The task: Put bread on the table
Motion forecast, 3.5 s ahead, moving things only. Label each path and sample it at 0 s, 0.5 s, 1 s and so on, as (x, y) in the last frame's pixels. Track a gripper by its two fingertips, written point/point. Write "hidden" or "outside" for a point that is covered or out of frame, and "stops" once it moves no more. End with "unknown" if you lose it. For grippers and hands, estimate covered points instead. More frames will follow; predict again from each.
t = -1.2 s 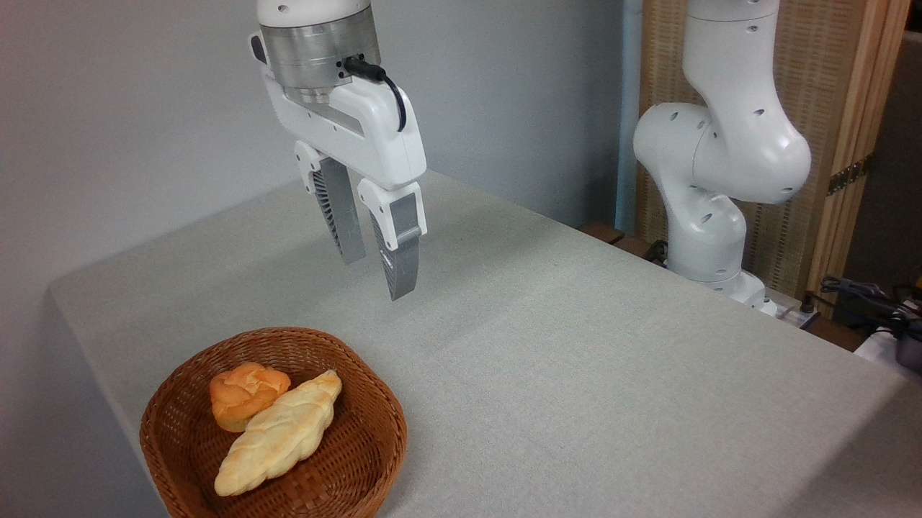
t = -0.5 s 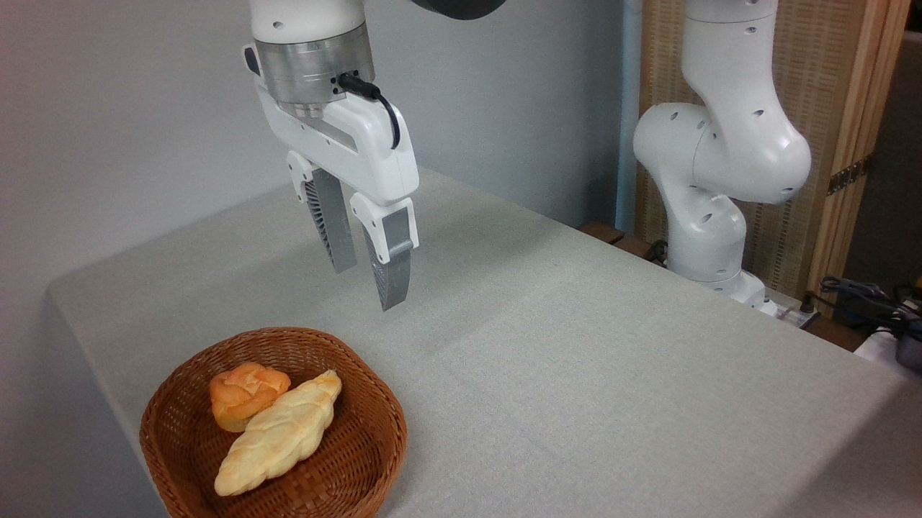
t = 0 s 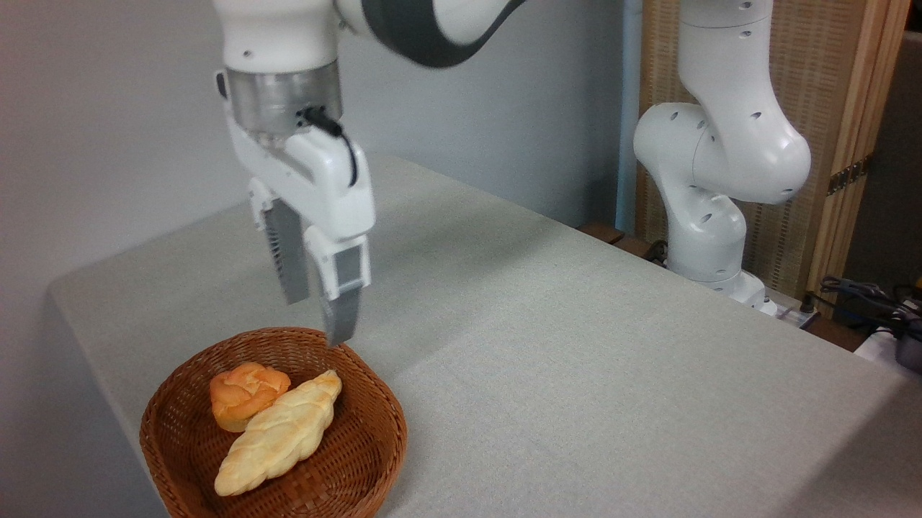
round orange bread roll: (248, 396) (248, 397) (247, 399) (246, 400) (250, 397) (287, 361) (353, 336) (426, 332)
robot gripper: (297, 299)/(340, 341) (238, 351)/(271, 390) (233, 377)/(259, 412) (234, 382)/(257, 413) (242, 380)/(256, 399) (278, 341)/(288, 353) (343, 318)/(352, 330) (416, 321)/(422, 332)

